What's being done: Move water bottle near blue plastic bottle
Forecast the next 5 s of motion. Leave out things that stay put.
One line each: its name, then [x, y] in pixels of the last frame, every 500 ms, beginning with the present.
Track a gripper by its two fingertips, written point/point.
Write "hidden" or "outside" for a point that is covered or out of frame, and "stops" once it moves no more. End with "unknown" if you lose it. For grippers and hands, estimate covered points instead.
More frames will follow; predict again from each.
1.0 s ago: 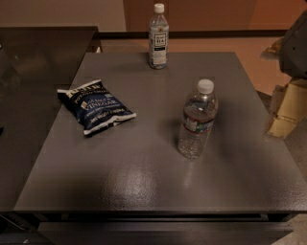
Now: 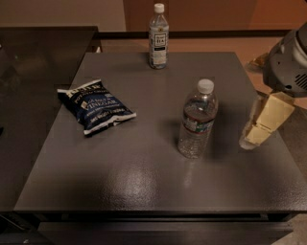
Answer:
clear water bottle: [198, 121] [198, 121] [198, 121] [197, 119] [195, 113] [193, 87] [189, 64] [185, 50] [183, 46] stops
robot gripper: [245, 145]/[246, 67] [223, 145]/[225, 73] [209, 142]/[210, 79] [199, 135]/[198, 86] [191, 121]/[193, 93] [186, 93]/[189, 67] [180, 68]/[185, 45] [176, 52]/[182, 32] [175, 46]/[180, 29] [173, 46]/[179, 29] [171, 47]/[178, 28]

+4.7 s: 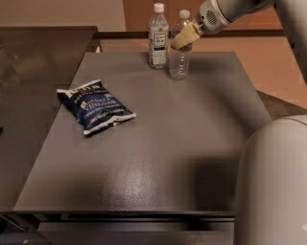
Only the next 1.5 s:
robot gripper: [173, 46]/[178, 30] [170, 48]/[178, 28] [168, 50]/[178, 26] [166, 51]/[177, 25]

